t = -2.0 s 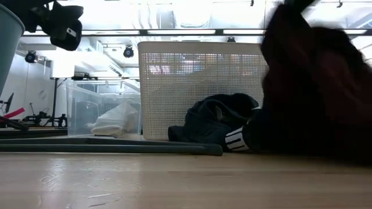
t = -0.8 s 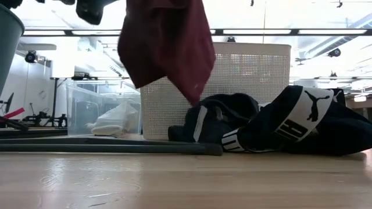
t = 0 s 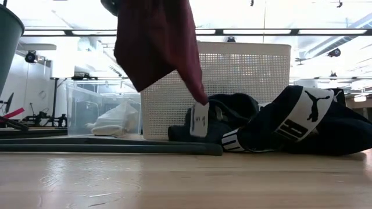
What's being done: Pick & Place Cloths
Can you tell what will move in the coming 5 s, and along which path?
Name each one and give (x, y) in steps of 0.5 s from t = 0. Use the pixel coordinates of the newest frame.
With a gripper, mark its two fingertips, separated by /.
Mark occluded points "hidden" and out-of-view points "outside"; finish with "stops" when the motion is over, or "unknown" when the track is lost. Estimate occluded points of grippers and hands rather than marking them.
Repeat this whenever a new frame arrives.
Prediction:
maroon cloth: (158, 39) (154, 42) (154, 39) (88, 21) (29, 6) (9, 6) hidden hidden hidden hidden hidden
robot's right gripper: outside outside outside outside (227, 14)/(224, 17) (236, 41)/(234, 40) (236, 49)/(235, 49) (233, 48)/(232, 47) (232, 48)/(230, 47) stops

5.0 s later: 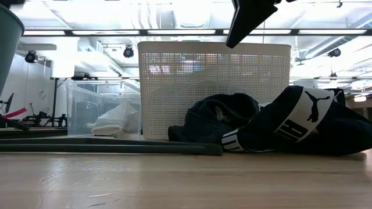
black Puma underwear: (302, 125) (302, 125) (302, 125) (302, 125) (302, 125) (302, 125) (302, 125) (302, 125) (303, 129) (295, 122) (285, 110)
robot's right gripper: (229, 47)/(229, 46) (228, 46)/(227, 46) (228, 47)/(227, 46) (259, 54)/(259, 53) (307, 56)/(307, 56) (335, 55)/(335, 55) (330, 58)/(329, 59) (322, 71)/(316, 78) (316, 123)/(312, 116) (314, 151)/(313, 144) (297, 109)/(296, 108)

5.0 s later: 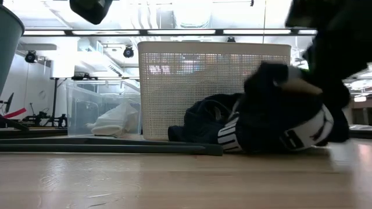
black Puma underwear: (285, 110) (250, 70) (232, 69) (202, 65) (172, 57) (173, 57) (127, 32) (60, 1) (5, 5) hidden hidden
robot's right gripper: (297, 109)/(296, 108) (259, 21)/(259, 22) (246, 1)/(246, 1) outside outside outside outside (245, 10)/(240, 23) (241, 10)/(239, 23) (240, 11)/(238, 22) (239, 13)/(238, 22)

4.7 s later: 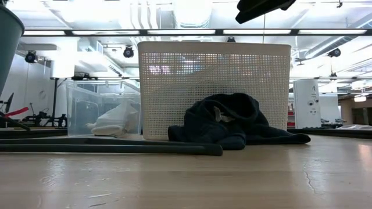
dark navy garment: (230, 123) (230, 123) (230, 123) (228, 120) (227, 116) (224, 96) (221, 81) (206, 65) (204, 76) (203, 69) (197, 72)
robot's left gripper: outside outside outside (48, 3)/outside (49, 2)/outside outside outside outside outside outside outside
robot's right gripper: (240, 12)/(238, 22) (242, 20)/(240, 28) (243, 68)/(246, 69) (241, 105)/(252, 104) (243, 116)/(245, 116) (205, 38)/(205, 38) outside outside outside outside outside

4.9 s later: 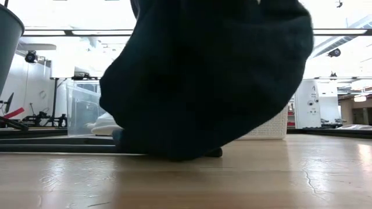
dark navy garment: (203, 73) (171, 69) (140, 66) (108, 63) hidden hidden (6, 79) (4, 80) stops
robot's right gripper: outside outside outside outside outside outside outside outside outside/(206, 0) (210, 0)/(208, 8) (209, 1)/(207, 10)

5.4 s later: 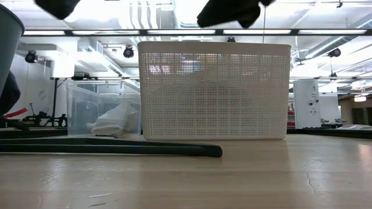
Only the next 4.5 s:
robot's left gripper: outside outside (104, 7)/(103, 7) (78, 1)/outside (68, 2)/(67, 1) (77, 40)/(76, 39) (82, 50)/(81, 50) stops
robot's right gripper: (201, 18)/(201, 22) (192, 28)/(192, 28) (226, 20)/(226, 20) (267, 10)/(267, 10) (296, 19)/(296, 19) (308, 31)/(308, 31) (301, 45)/(301, 45) (293, 53)/(293, 53) stops

